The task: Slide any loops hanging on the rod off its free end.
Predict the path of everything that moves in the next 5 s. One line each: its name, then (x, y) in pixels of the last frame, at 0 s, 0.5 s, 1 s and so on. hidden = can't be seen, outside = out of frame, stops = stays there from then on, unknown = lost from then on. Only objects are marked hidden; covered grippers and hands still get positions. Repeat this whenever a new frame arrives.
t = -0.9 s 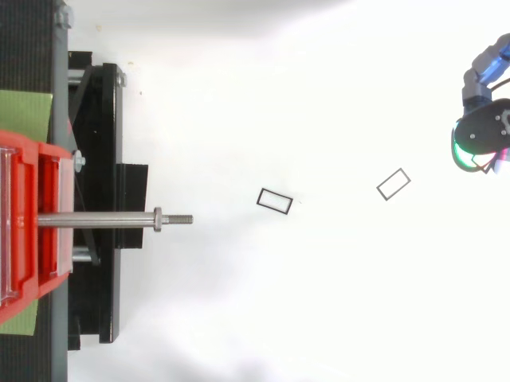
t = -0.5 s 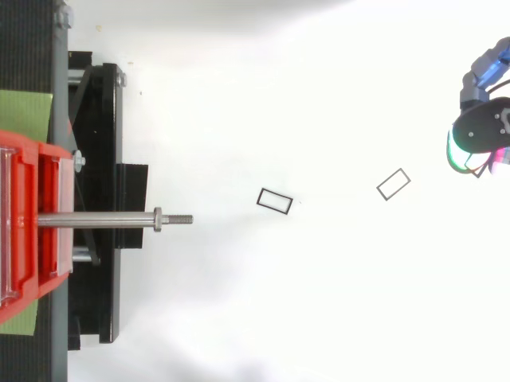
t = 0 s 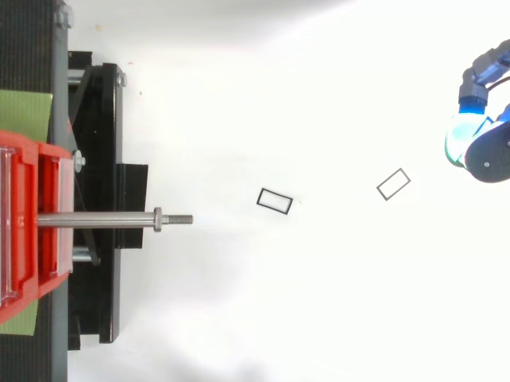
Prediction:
white paper loop with black edge: (478, 150) (479, 153) (476, 154) (435, 150) (406, 151) (378, 150) (356, 142) (350, 139) stops
robot's hand: outside (508, 163) outside (480, 158) (436, 166) (403, 155) (378, 145) (370, 142) (371, 141) (373, 142) (377, 144)

